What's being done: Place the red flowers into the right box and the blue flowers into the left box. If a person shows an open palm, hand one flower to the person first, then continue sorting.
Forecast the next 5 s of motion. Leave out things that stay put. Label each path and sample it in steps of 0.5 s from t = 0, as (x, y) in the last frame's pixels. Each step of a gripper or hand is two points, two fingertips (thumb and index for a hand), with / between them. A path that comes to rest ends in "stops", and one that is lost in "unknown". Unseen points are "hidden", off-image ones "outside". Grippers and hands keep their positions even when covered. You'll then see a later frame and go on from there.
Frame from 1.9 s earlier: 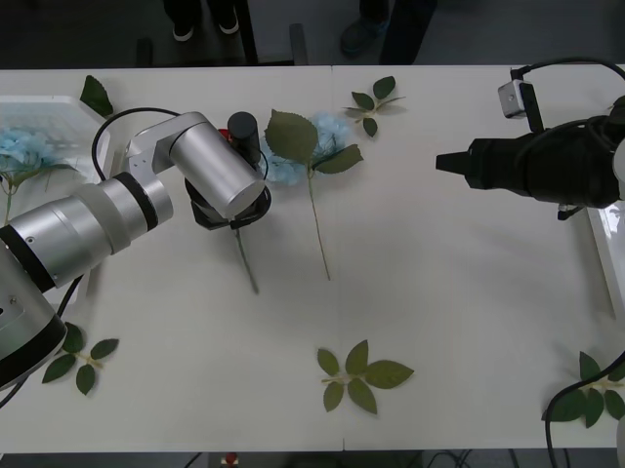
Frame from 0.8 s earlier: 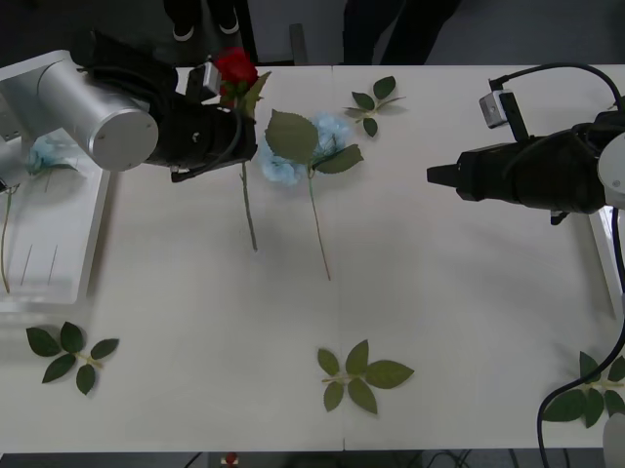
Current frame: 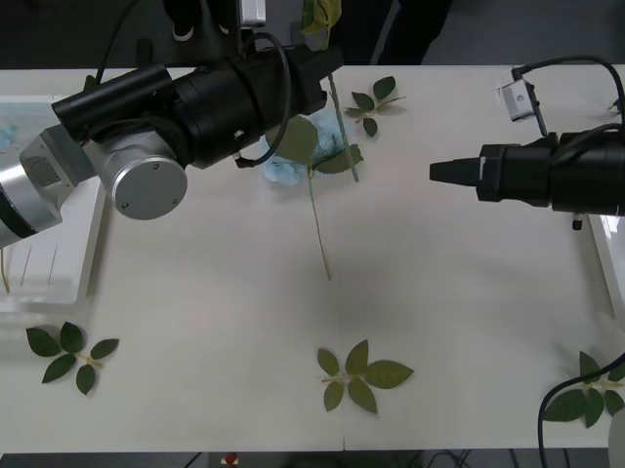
red rose: (328, 54) (333, 45) (338, 36) (342, 30) (342, 34) (358, 32) (392, 21) (416, 8) hidden hidden hidden
left gripper: (338, 53)/(343, 60) (343, 41)/(349, 49) (349, 29)/(355, 38) (353, 20)/(359, 29) (351, 20)/(356, 29) (333, 9)/(373, 34) (325, 12)/(382, 42) (317, 44)/(367, 65) (291, 110)/(312, 121) (266, 155)/(268, 160) (241, 171)/(243, 176)
right gripper: (431, 170)/(430, 175) (396, 147)/(396, 152) (362, 124)/(361, 130) (333, 106)/(332, 111) (322, 103)/(321, 108) (331, 94)/(330, 98) (364, 69)/(362, 74) (383, 43)/(380, 49) (376, 23)/(373, 29) (373, 12)/(369, 18) (376, 14)/(369, 20)
human hand: outside outside outside (264, 76)/(295, 118) (267, 74)/(301, 114) (271, 67)/(307, 106) (278, 68)/(315, 110) (277, 67)/(313, 109) (273, 59)/(307, 101) (270, 55)/(304, 96) outside

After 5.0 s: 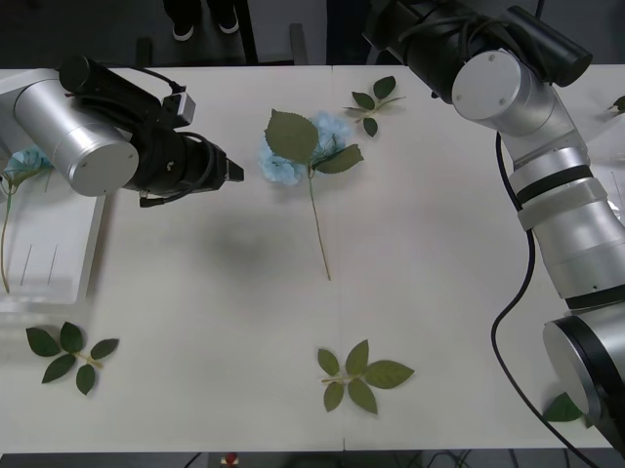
blue flower: (311, 171) (311, 171) (311, 171) (311, 171) (311, 171) (311, 171) (311, 171) (311, 171) (311, 171) (306, 175) (296, 140)
left gripper: (241, 171)/(243, 176) (241, 171)/(243, 176) (241, 171)/(243, 176) (250, 174)/(258, 178) (264, 180)/(283, 181) (278, 185)/(309, 183) (275, 199)/(324, 188) (282, 205)/(331, 193) (295, 203)/(324, 195) (303, 202)/(314, 199) (294, 170)/(302, 169)
right gripper: (376, 14)/(369, 20) (366, 14)/(360, 22) (356, 14)/(350, 24) (387, 55)/(383, 64) (445, 123)/(443, 130) (504, 190)/(504, 196) (471, 160)/(468, 171) (529, 119)/(517, 158) (503, 141)/(490, 194) (480, 147)/(463, 202) (475, 148)/(459, 203)

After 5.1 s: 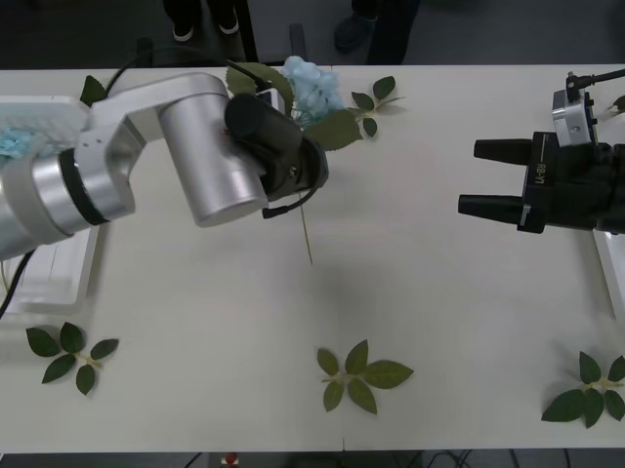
blue flower: (294, 132) (178, 107) (57, 121) (3, 148) (3, 166) (3, 179) (4, 184) stops
left gripper: (292, 162)/(300, 162) (165, 138)/(173, 140) outside outside outside (0, 211)/(3, 215) (11, 215)/(1, 228) (40, 211)/(18, 233) (97, 191)/(62, 225) (162, 180)/(121, 224) (240, 200)/(218, 241)

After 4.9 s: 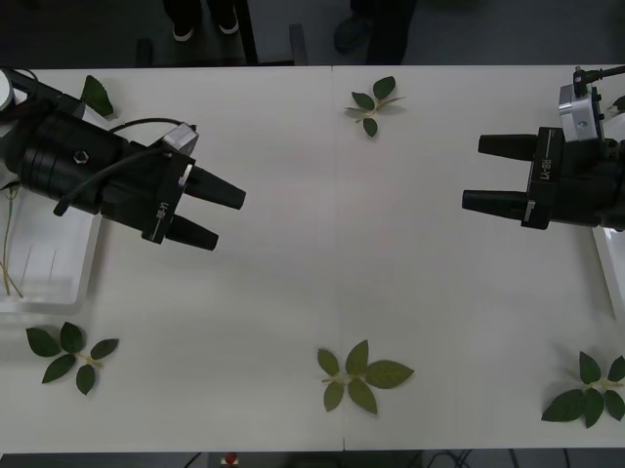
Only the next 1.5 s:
left gripper: (243, 200)/(216, 242) (228, 203)/(225, 238) (274, 215)/(269, 249) (302, 222)/(296, 256)

